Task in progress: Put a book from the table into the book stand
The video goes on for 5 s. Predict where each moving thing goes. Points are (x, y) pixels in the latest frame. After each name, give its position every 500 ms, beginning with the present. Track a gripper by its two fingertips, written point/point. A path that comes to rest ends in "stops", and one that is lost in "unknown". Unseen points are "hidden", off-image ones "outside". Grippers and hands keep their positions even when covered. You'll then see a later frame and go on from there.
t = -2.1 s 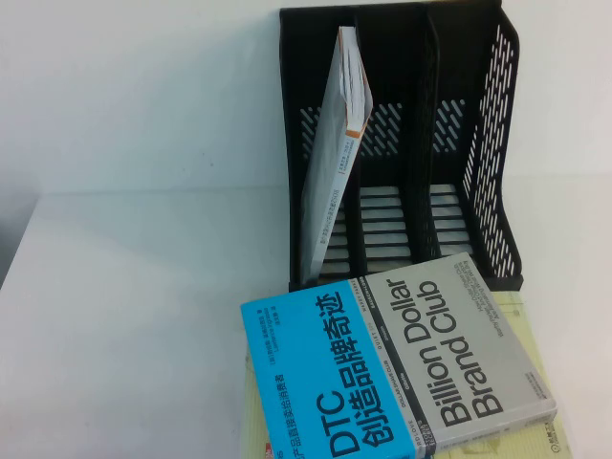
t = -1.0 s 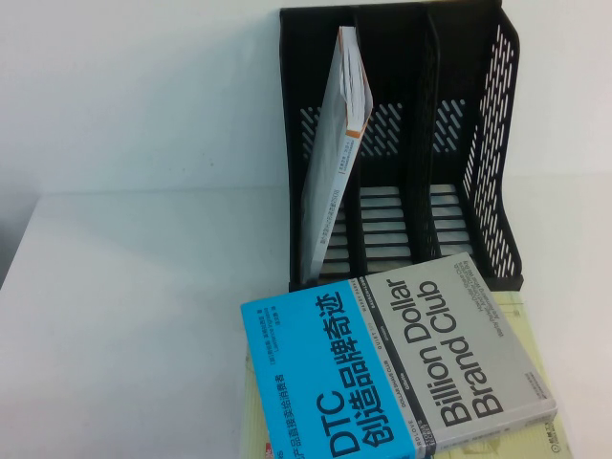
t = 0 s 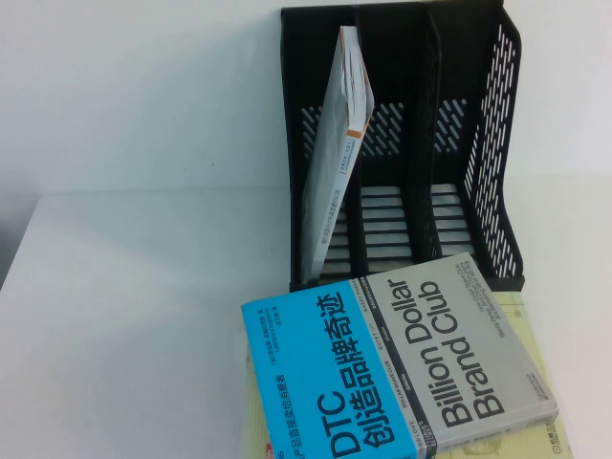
blue and gray book: (384, 362) (384, 362) (384, 362) (384, 362) (365, 365) (346, 368) (326, 370) (321, 372) (317, 372) (315, 370) (350, 266)
robot's left gripper: outside outside outside (34, 346)/(34, 346) (144, 354)/(144, 354) (133, 344)/(133, 344) (132, 398)/(165, 359) (165, 400)/(187, 347) (226, 406)/(244, 353) (245, 376)/(249, 362) (187, 216)/(198, 203)
robot's right gripper: outside outside outside outside (570, 319)/(570, 319) (498, 334)/(498, 334) (446, 344)/(446, 344) (440, 347)/(440, 347) (440, 347)/(440, 347) (452, 352)/(452, 352) (496, 347)/(496, 347)

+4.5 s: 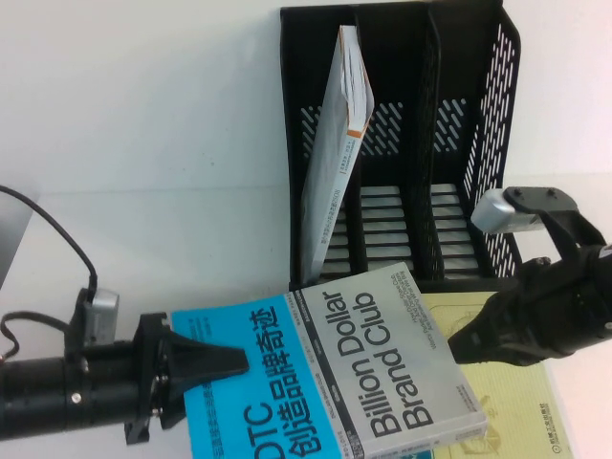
blue and gray book: (315, 370) (350, 266) (385, 162) (404, 74) (361, 54) (374, 94) (373, 115) (371, 137) (370, 159) (383, 158) (390, 158)
thin white book with orange stripe: (335, 153) (335, 153) (335, 153) (335, 153) (335, 153) (335, 153) (331, 153) (326, 153) (322, 153) (313, 150) (305, 147)
robot's left gripper: (245, 376)/(249, 362) (187, 216)/(198, 203) (299, 9)/outside (365, 34)/(386, 28) outside (341, 34)/(364, 29) (321, 22)/(345, 18) (337, 36)/(360, 32) (355, 107)/(375, 106) (308, 99)/(354, 100) outside
robot's right gripper: (452, 352)/(452, 352) (496, 347)/(496, 347) (505, 366)/(505, 366) (532, 383)/(532, 383) (526, 354)/(526, 354) (527, 357)/(527, 357) (529, 359)/(529, 359) (528, 355)/(528, 355) (529, 357)/(529, 357) (533, 365)/(533, 365) (589, 304)/(589, 304)

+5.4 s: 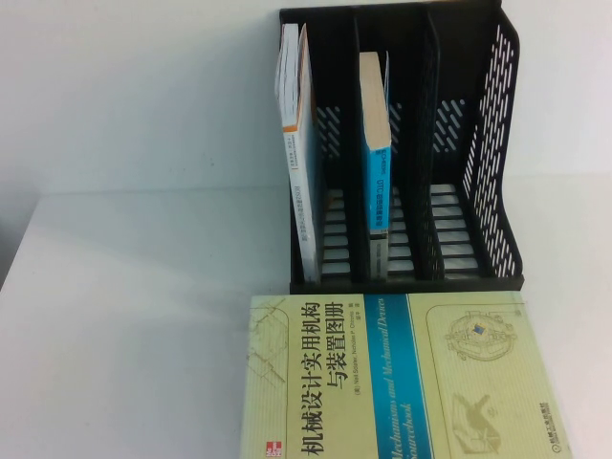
robot's left gripper: outside (139, 197)/(140, 197) (116, 250)/(118, 250) (2, 383)/(3, 383) outside stops

